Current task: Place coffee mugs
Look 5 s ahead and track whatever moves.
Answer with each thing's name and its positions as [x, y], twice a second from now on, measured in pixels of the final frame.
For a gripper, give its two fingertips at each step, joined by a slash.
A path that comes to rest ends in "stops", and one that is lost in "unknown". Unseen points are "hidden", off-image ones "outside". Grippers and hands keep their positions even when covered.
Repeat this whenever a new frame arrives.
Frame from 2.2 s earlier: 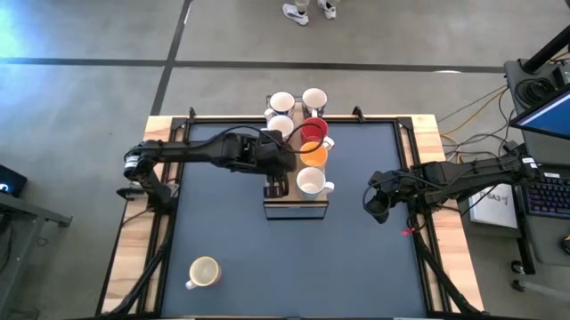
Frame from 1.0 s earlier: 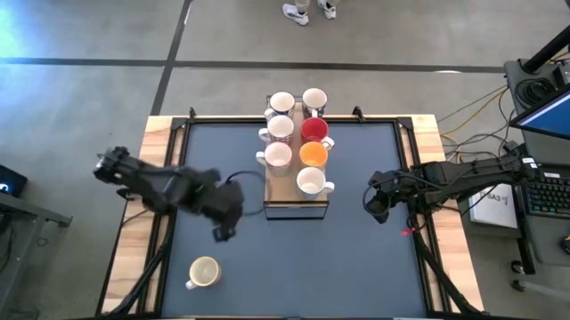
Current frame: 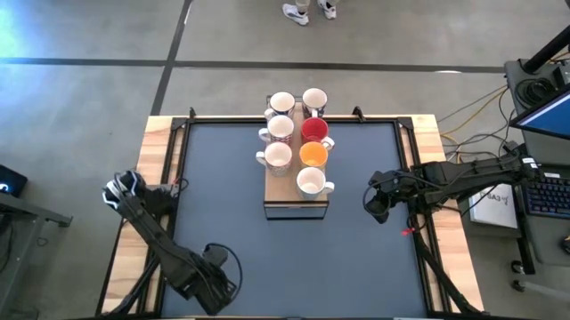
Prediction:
robot's left gripper: [208, 275]/[216, 281] [210, 280]/[214, 284] [222, 272]/[222, 273] [228, 243]/[228, 243] [237, 213]/[237, 213] [240, 196]/[240, 196] [251, 190]/[251, 190] [263, 192]/[263, 192] [272, 197]/[272, 198] stops

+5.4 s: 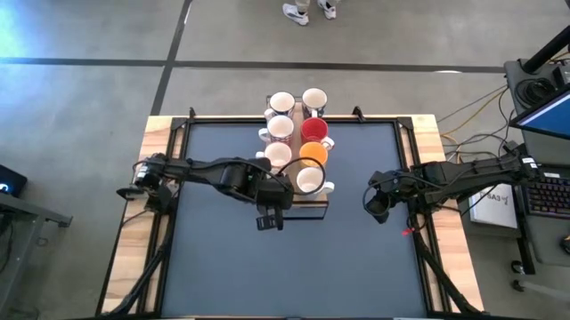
robot's left gripper: [274, 195]/[274, 198] [277, 188]/[277, 191] [248, 176]/[249, 178] [234, 173]/[235, 175] [231, 173]/[232, 175] [232, 177]/[232, 179] [232, 179]/[232, 180] [233, 181]/[234, 182] [228, 182]/[228, 183] stops

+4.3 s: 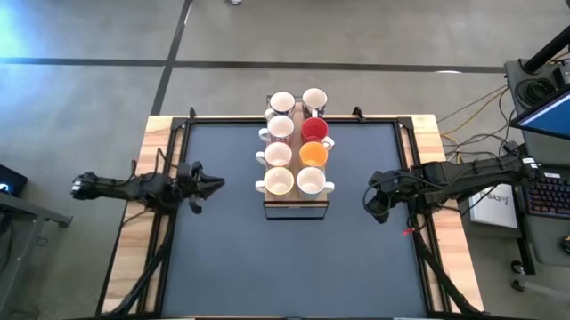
robot's right gripper: [364, 209]/[365, 207] [364, 209]/[365, 207] [366, 207]/[367, 205] [366, 192]/[367, 190] [356, 177]/[356, 175] [363, 176]/[362, 174] stops

